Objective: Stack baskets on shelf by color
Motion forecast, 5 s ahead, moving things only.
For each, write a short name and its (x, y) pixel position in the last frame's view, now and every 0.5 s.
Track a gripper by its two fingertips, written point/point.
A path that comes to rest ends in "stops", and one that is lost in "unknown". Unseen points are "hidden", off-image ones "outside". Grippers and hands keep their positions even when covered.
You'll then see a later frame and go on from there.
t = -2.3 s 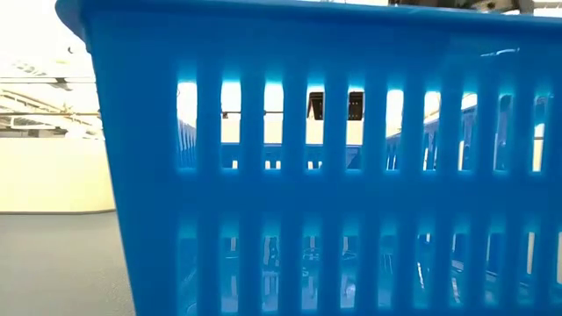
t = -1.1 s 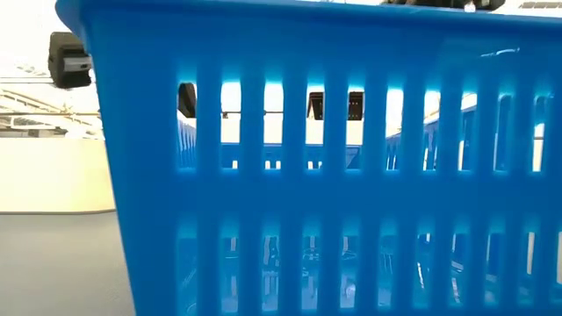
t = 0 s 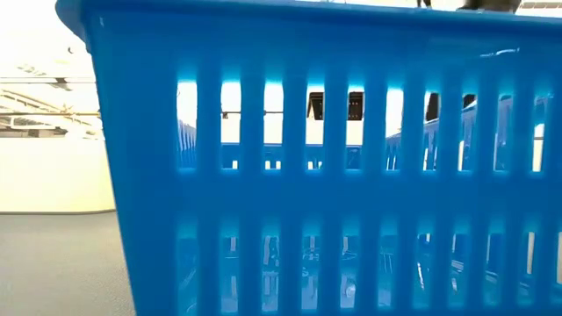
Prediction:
left gripper: outside outside (198, 101)/(208, 96) (189, 108)/(200, 102) (183, 105)/(189, 100) outside outside outside outside outside outside
right gripper: (423, 123)/(448, 123) (410, 116)/(437, 123) (393, 103)/(419, 114) (362, 72)/(379, 74) (329, 57)/(342, 60) outside (285, 75)/(297, 75) (280, 89)/(294, 88) (282, 104)/(297, 102) (285, 101)/(303, 98) (279, 91)/(298, 90)

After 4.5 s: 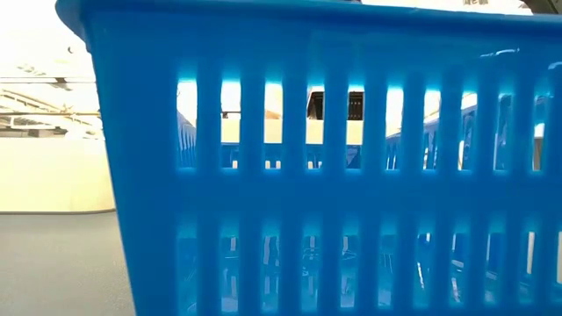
white plastic basket: (294, 154) (294, 154) (294, 154) (294, 154) (294, 154) (294, 154) (294, 154) (294, 154) (306, 151) (327, 136) (334, 114)
left gripper: outside outside outside outside (127, 110)/(154, 97) (127, 126)/(154, 110) (158, 124)/(180, 110) (199, 124)/(214, 113) (178, 126)/(196, 113) (145, 118)/(167, 104) (145, 114)/(167, 100)
right gripper: (285, 101)/(303, 98) (279, 91)/(298, 90) outside outside (334, 61)/(369, 61) (378, 96)/(406, 97) (347, 95)/(373, 97) (243, 86)/(276, 89) (262, 129)/(287, 133) (335, 139)/(352, 139) (378, 118)/(393, 118)

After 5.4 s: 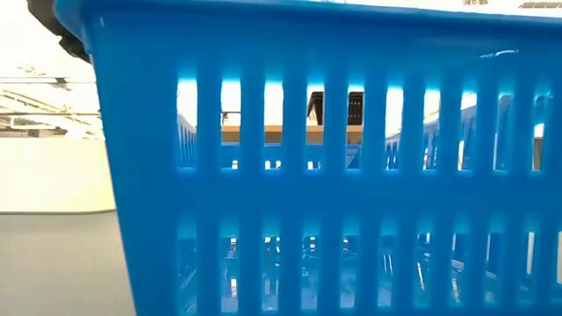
left gripper: (145, 97)/(167, 83) (180, 97)/(188, 87) (177, 97)/(183, 86) (174, 97)/(181, 86) (160, 97)/(173, 85) (145, 97)/(165, 83) (138, 105)/(160, 91) (127, 113)/(153, 98) (104, 118)/(136, 106) (81, 122)/(119, 114) (105, 126)/(133, 120)
right gripper: outside outside (281, 67)/(294, 67) (281, 71)/(294, 71) (282, 74)/(296, 74) (283, 77)/(297, 77) outside outside outside (241, 88)/(263, 75) (228, 93)/(257, 80)

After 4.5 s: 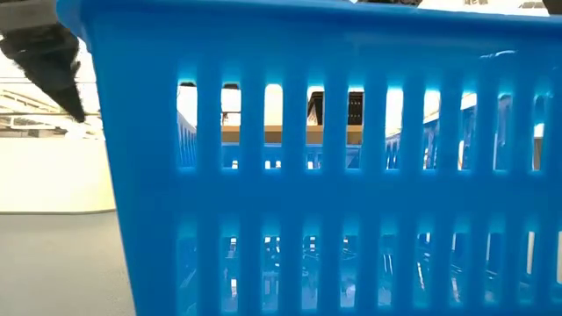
white plastic basket: (56, 175) (63, 172) (70, 169) (86, 169) (110, 173) (110, 173) (121, 170) (176, 153) (231, 137) (281, 167) (281, 167)
left gripper: (81, 122)/(119, 114) (105, 126)/(133, 120) (130, 129)/(148, 126) (149, 133)/(160, 130) (150, 133)/(165, 126) (124, 114)/(153, 101) (145, 97)/(167, 86) (145, 97)/(167, 86) (145, 97)/(167, 86) (145, 97)/(167, 86) (149, 95)/(169, 84)
right gripper: (241, 88)/(263, 75) (228, 93)/(257, 80) (214, 98)/(250, 85) (203, 104)/(236, 94) (197, 105)/(221, 101) (205, 95)/(239, 91) (209, 124)/(219, 123) (243, 127)/(253, 124) (276, 130)/(286, 126) (312, 142)/(334, 140) (227, 93)/(259, 105)

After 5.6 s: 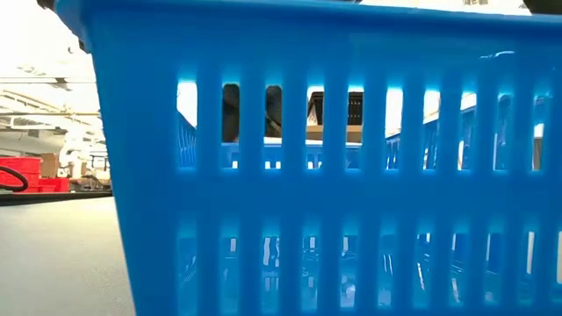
white plastic basket: (281, 167) (294, 105) hidden hidden hidden hidden (274, 100) stops
right gripper: (227, 142)/(246, 144) (246, 97)/(259, 97) outside (283, 70)/(295, 70) (283, 72)/(295, 72) (283, 75)/(296, 75) (282, 77)/(298, 77) (283, 74)/(303, 74) (321, 64)/(349, 64) (443, 75)/(479, 75) outside

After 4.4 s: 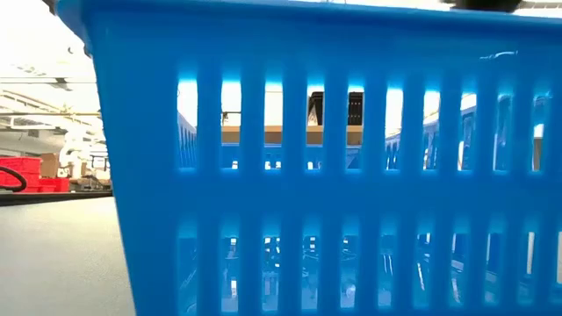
blue slotted basket: hidden hidden hidden hidden hidden (536, 132) (345, 89) hidden (211, 86) (211, 93) (208, 103)
right gripper: (443, 75)/(479, 75) outside outside outside outside (522, 110)/(536, 110) (338, 81)/(351, 81) (241, 62)/(254, 62) (226, 78)/(238, 77) (223, 95)/(235, 93) (213, 94)/(228, 92)

